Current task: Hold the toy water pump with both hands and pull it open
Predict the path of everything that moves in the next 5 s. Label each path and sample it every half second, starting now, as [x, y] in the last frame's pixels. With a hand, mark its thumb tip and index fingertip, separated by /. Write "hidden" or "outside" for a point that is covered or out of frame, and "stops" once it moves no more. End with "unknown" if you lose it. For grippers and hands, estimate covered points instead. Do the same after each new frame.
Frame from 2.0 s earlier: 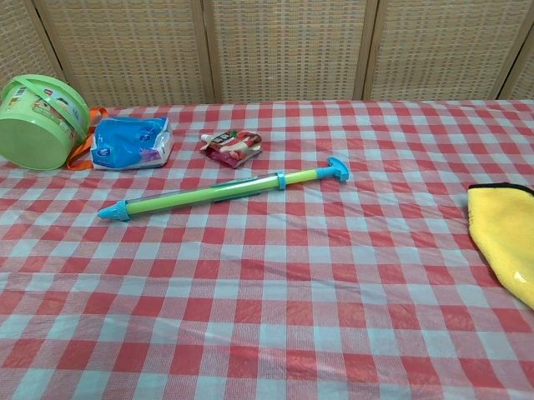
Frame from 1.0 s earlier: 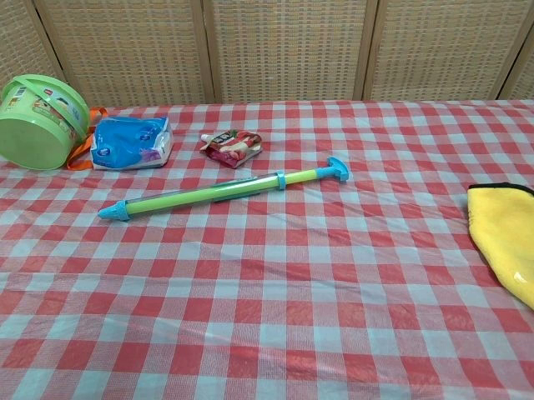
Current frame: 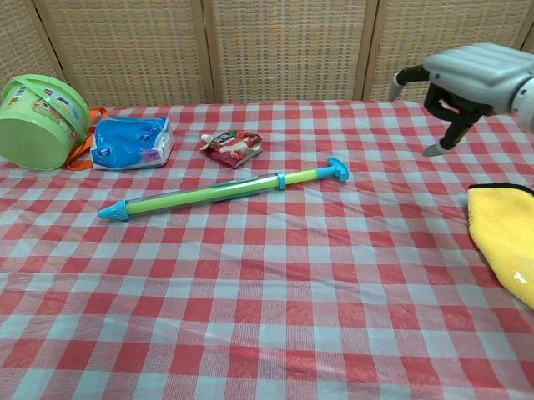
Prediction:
green and blue toy water pump: [225, 191] [225, 191] [225, 191] [225, 191] [225, 191] [226, 192] [230, 194] [239, 197] [257, 195] [296, 195] [295, 188]
right robot hand: [425, 153]/[391, 100] [361, 160]/[338, 123] [333, 177]/[320, 153] [323, 177]/[308, 153] [321, 181]/[308, 160] [320, 185]/[311, 168] [325, 187]/[319, 173] [335, 184]/[330, 170] [354, 175]/[350, 159] [395, 169]/[392, 153] [394, 161]/[390, 143]

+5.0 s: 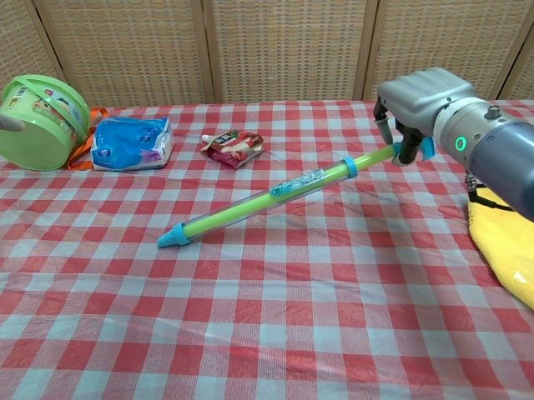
green and blue toy water pump: [295, 188] [282, 182] [279, 175] [288, 170] [294, 168] [295, 170] [297, 171] [302, 161] [304, 150] [311, 143] [320, 140]
left robot hand: [0, 218]/[23, 127] [59, 209]/[77, 144] [115, 205]/[127, 161] [153, 217]/[160, 182] [172, 215]/[177, 187] [187, 217]/[190, 191] [193, 220]/[196, 197] [192, 208]/[196, 188] [175, 200]/[178, 179] [150, 201]/[152, 181] [142, 200]/[145, 180]
right robot hand: [394, 161]/[390, 143] [380, 154]/[377, 137] [376, 149]/[373, 130] [385, 145]/[380, 127] [390, 144]/[387, 126] [393, 148]/[390, 129] [394, 150]/[391, 131] [401, 143]/[401, 124] [430, 128]/[432, 109] [477, 109]/[480, 90] [518, 100]/[521, 79]

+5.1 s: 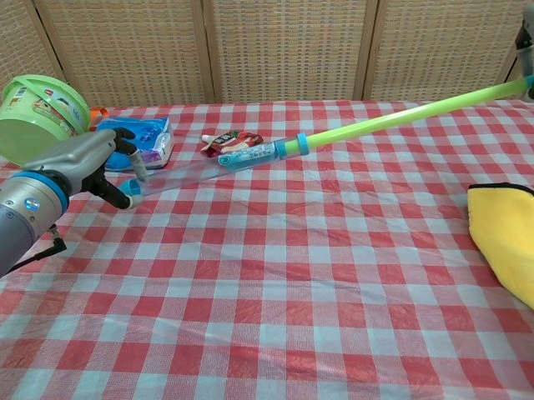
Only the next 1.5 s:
green and blue toy water pump: [321, 139] [332, 150] [343, 179] [342, 198]
left robot hand: [141, 199]/[144, 179] [134, 207]/[142, 165] [120, 216]/[136, 137] [108, 212]/[124, 127]

